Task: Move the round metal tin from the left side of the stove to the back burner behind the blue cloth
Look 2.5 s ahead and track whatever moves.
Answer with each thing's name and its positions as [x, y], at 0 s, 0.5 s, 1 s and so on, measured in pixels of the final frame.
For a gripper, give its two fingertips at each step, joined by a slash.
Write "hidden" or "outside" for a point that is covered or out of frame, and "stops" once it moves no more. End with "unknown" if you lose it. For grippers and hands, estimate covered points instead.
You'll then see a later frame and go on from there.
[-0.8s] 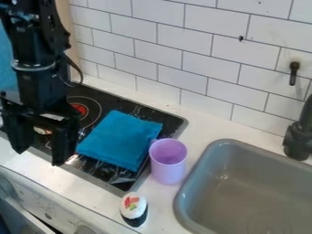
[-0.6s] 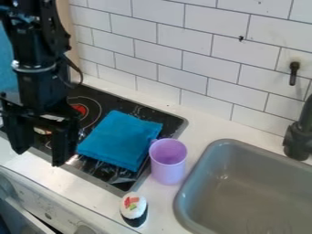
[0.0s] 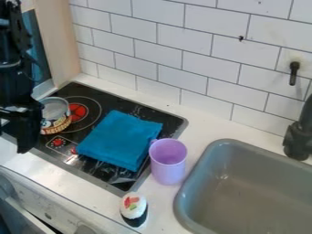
round metal tin: [52, 115] [52, 115] [52, 115] [57, 111] [75, 99] [81, 96]
black robot gripper: [0, 140]/[22, 152] [0, 132]/[18, 144] [0, 129]/[24, 139] [11, 126]/[37, 134] [47, 113]/[70, 118] [54, 110]/[77, 115]

